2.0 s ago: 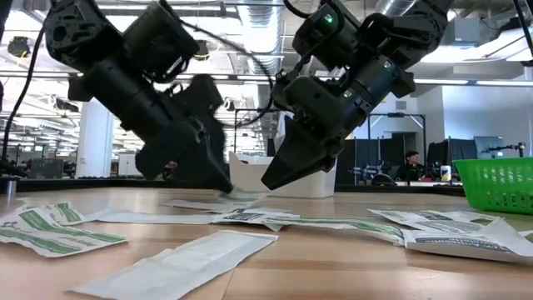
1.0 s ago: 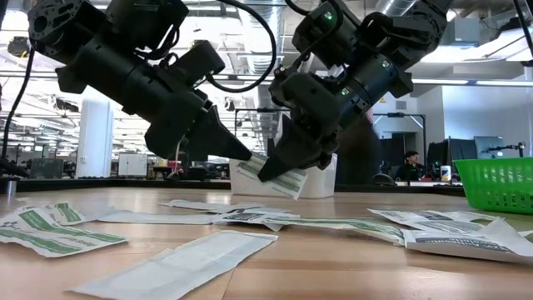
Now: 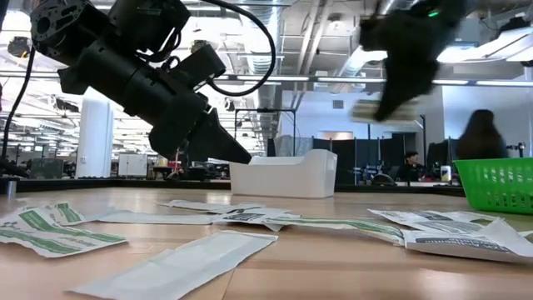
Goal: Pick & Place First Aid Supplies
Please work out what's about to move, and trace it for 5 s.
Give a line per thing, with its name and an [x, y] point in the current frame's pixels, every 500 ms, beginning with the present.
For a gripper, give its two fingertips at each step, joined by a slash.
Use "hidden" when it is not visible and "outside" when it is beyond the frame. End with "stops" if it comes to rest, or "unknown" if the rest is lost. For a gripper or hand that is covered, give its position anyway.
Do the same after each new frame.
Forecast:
green-striped bandage packet: [385, 112] [467, 122] hidden hidden hidden hidden hidden hidden hidden hidden hidden
antiseptic wipe packet: [410, 217] [410, 217] [410, 217] [410, 217] [410, 217] [410, 217] [410, 217] [407, 218] [401, 213] [349, 152] [312, 129]
white bandage packet: [454, 217] [454, 217] [454, 217] [454, 217] [454, 217] [454, 217] [454, 217] [451, 215] [440, 211] [426, 215] [423, 217]
robot's right gripper: [374, 120]/[374, 120] [494, 135]/[494, 135] outside [530, 133]/[528, 138] [428, 138]/[420, 144] [405, 194]/[395, 195] [395, 209]/[387, 208] [400, 228]/[390, 226] [391, 235]/[389, 234] [335, 157]/[335, 157] [302, 110]/[302, 110]

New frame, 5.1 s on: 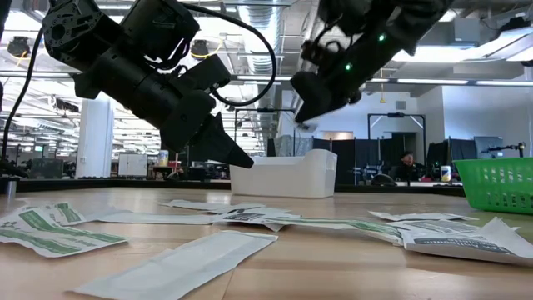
white bandage packet: [423, 217] [423, 217] [423, 217] [425, 217] [428, 216] [443, 187] [466, 140] hidden hidden hidden hidden
robot's right gripper: [298, 118]/[298, 118] [289, 127]/[294, 126] [394, 167]/[383, 173] [375, 210]/[363, 210] [389, 212]/[374, 213] [384, 217]/[383, 217] [398, 128]/[398, 128] [481, 135]/[480, 135] [430, 112]/[428, 114] [364, 129]/[357, 133] [370, 177]/[362, 186]

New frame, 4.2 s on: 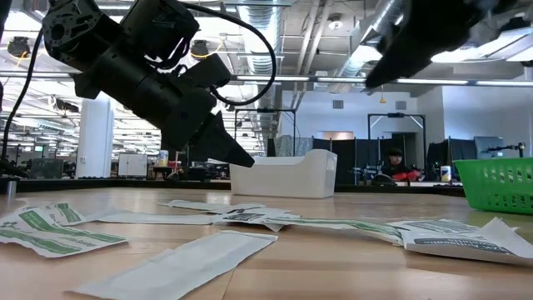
green-striped bandage packet: [336, 226] [336, 226] [336, 226] [336, 226] [336, 227] [336, 227] [336, 229] [336, 230] [333, 232] [323, 234] [321, 234]
antiseptic wipe packet: [253, 217] [253, 217] [253, 217] [253, 217] [253, 217] [253, 217] [253, 217] [253, 218] [255, 218] [259, 216] [264, 214]
white bandage packet: [211, 206] [211, 206] [211, 206] [211, 206] [211, 206] [211, 206] [211, 206] [210, 206] [206, 205] [199, 204] [198, 204]
robot's left gripper: [253, 160]/[255, 160] [253, 160]/[255, 160] [253, 160]/[255, 160] [253, 160]/[255, 160] [257, 156]/[258, 156] [258, 154]/[261, 152] [268, 118]/[268, 114] [313, 180]/[313, 179] [296, 210]/[296, 210] [301, 210]/[301, 210] [315, 143]/[315, 140]
robot's right gripper: [374, 78]/[370, 83] [357, 130]/[348, 139] [361, 185]/[353, 193] [364, 186]/[357, 193] [359, 223]/[353, 229] [362, 228]/[357, 234] [370, 223]/[362, 229] [367, 222]/[359, 229] [366, 222]/[359, 228] [355, 218]/[349, 224] [375, 187]/[367, 194]

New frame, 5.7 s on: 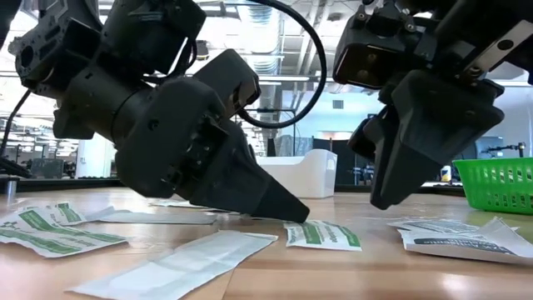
green-striped bandage packet: [322, 234] [291, 231] [291, 214] [300, 206] [322, 192] [396, 157] [469, 122] [518, 105] [471, 161] [471, 161] hidden
antiseptic wipe packet: [441, 227] [441, 227] [441, 227] [441, 227] [444, 228] [461, 228] [478, 228] [492, 228] stops
white bandage packet: [180, 266] [183, 268] [188, 269] [191, 270] stops
robot's left gripper: [300, 212]/[302, 212] [301, 206]/[301, 206] [305, 160]/[305, 160] [307, 155]/[308, 154] [314, 138]/[314, 138] [314, 135]/[314, 134] stops
robot's right gripper: [386, 187]/[377, 193] [385, 186]/[376, 192] [339, 170]/[335, 175] [319, 163]/[320, 170] [317, 160]/[317, 168] [326, 167]/[326, 167] [442, 115]/[442, 115] outside [513, 77]/[501, 86] [503, 145]/[480, 153] [477, 216]/[467, 226]

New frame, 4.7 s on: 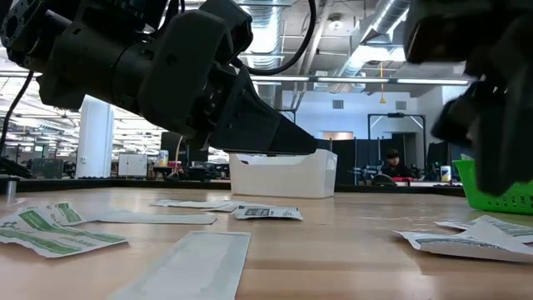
antiseptic wipe packet with bent corner: [470, 243] [470, 243] [470, 243] [470, 244] [471, 246] [418, 211] [365, 175] [311, 140] hidden hidden hidden
robot's left gripper: [314, 138]/[317, 136] [314, 138]/[317, 135] [314, 138]/[317, 135] [314, 138]/[317, 135] [314, 138]/[317, 135] [314, 137]/[317, 135] [315, 137]/[317, 134] [314, 138]/[317, 135] [314, 138]/[317, 135] [314, 138]/[317, 136] [267, 143]/[273, 141]
robot's right gripper: [513, 185]/[490, 196] [480, 219]/[469, 229] [489, 221]/[478, 231] [492, 221]/[481, 231] [476, 257]/[472, 259] [379, 130]/[379, 130] [319, 86]/[319, 86] [315, 127]/[315, 127] [303, 106]/[304, 105] [298, 99]/[303, 103] [394, 25]/[383, 39]

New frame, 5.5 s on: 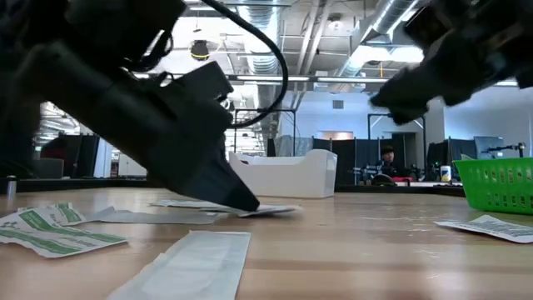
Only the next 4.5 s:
robot's left gripper: [249, 198]/[256, 200] [254, 204]/[254, 204] [266, 147]/[267, 147] [253, 182]/[260, 186] [253, 208]/[256, 212] [262, 188]/[262, 188] [263, 165]/[268, 167] [247, 196]/[253, 200] [268, 178]/[275, 178] [268, 174]/[276, 174]
robot's right gripper: [383, 86]/[371, 95] [356, 149]/[345, 156] [359, 172]/[348, 176] [359, 173]/[349, 177] [358, 175]/[348, 179] [361, 181]/[351, 184] [334, 180]/[326, 183] [297, 187]/[297, 187] [298, 183]/[298, 183] [292, 177]/[292, 177]

